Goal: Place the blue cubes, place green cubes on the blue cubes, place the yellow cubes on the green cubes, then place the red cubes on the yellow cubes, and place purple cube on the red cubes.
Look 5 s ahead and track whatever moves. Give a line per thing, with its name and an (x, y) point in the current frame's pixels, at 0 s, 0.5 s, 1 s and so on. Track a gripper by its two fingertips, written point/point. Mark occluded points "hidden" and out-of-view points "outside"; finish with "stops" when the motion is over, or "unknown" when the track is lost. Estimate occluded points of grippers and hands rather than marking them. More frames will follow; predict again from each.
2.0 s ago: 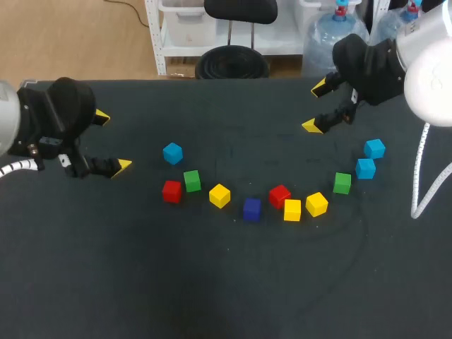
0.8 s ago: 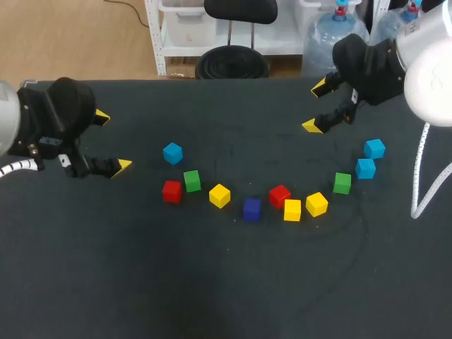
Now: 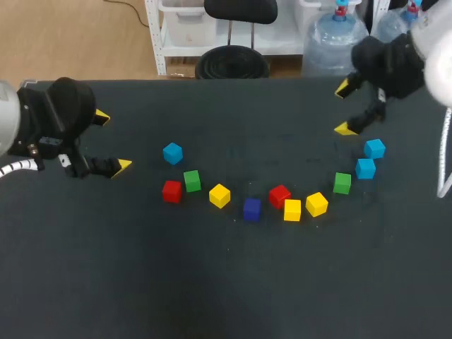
blue cube: (365, 169) (365, 169) (365, 169) (365, 169) (365, 169) (365, 169) (365, 169) (365, 169) (364, 169) (357, 152) (322, 153)
robot's right gripper: (342, 131)/(342, 97) (371, 152)/(362, 118) (372, 160)/(363, 125) (370, 160)/(359, 125) (370, 166)/(362, 131) (380, 177)/(370, 144) (377, 180)/(368, 147) (371, 180)/(364, 155) (368, 174)/(364, 163) (359, 156)/(357, 145) (323, 158)/(319, 148)

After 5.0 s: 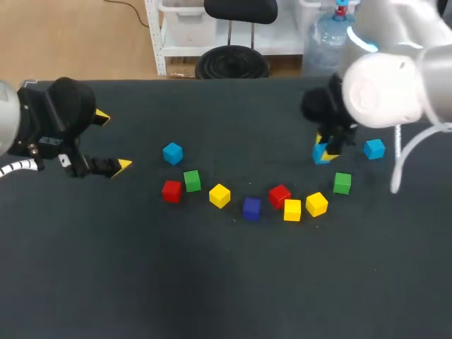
blue cube: (322, 153) (298, 152) (282, 158) (266, 163) (251, 160) (242, 162) (239, 166) stops
robot's right gripper: (323, 158)/(319, 148) (301, 153)/(297, 143) (284, 162)/(282, 152) (267, 168)/(266, 158) (252, 165)/(252, 155) (243, 167)/(243, 157) (241, 171)/(241, 161) stops

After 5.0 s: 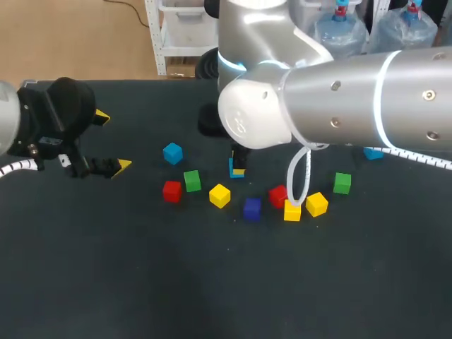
robot's right gripper: (239, 172)/(238, 162) (238, 177)/(237, 158) (248, 176)/(244, 147) (288, 161)/(279, 133) (344, 155)/(331, 126) (384, 152)/(365, 122) (391, 161)/(371, 132) (392, 162)/(373, 134) (389, 159)/(370, 132) (379, 154)/(366, 136) (377, 151)/(371, 142)

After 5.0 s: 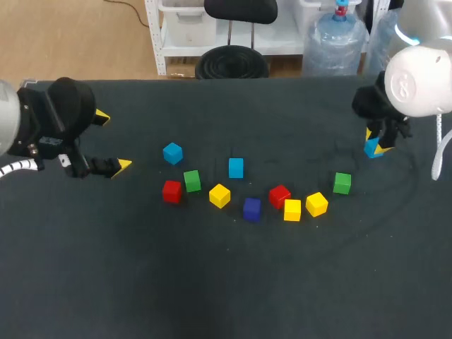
blue cube: (374, 148) (359, 140) (326, 146) (294, 158) (277, 160) (269, 163) (261, 166) (257, 168) stops
robot's right gripper: (377, 151)/(371, 142) (360, 143)/(356, 133) (325, 151)/(322, 141) (294, 162)/(292, 152) (276, 164)/(274, 154) (266, 168)/(264, 158) (260, 171)/(258, 160) stops

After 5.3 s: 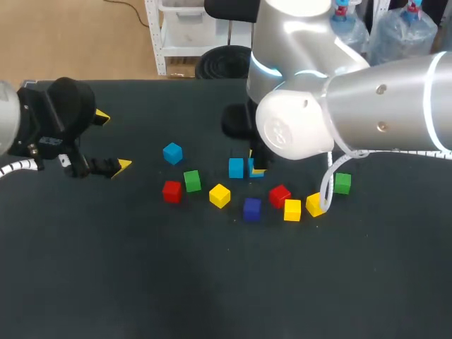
robot's right gripper: (257, 171)/(255, 161) (258, 172)/(256, 162) (257, 172)/(255, 162) (258, 174)/(255, 161) (259, 176)/(255, 157) (266, 171)/(261, 140) (299, 158)/(296, 126) (345, 159)/(342, 126) (385, 166)/(382, 131) (396, 172)/(392, 136) (396, 171)/(392, 135)

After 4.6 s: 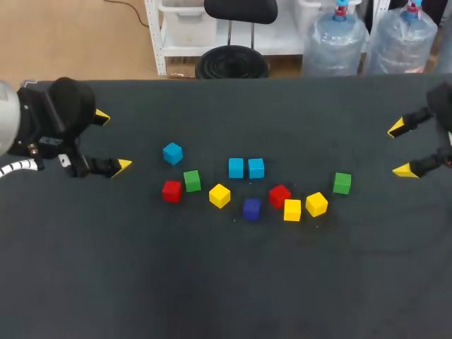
robot's left gripper: (105, 121)/(125, 162) (95, 119)/(115, 161) (106, 126)/(112, 174) (133, 114)/(120, 158) (163, 107)/(146, 147) (173, 112)/(153, 146) (185, 123)/(160, 151) (189, 130)/(164, 156) (187, 132)/(163, 157) (184, 137)/(163, 159) (180, 143)/(163, 161)

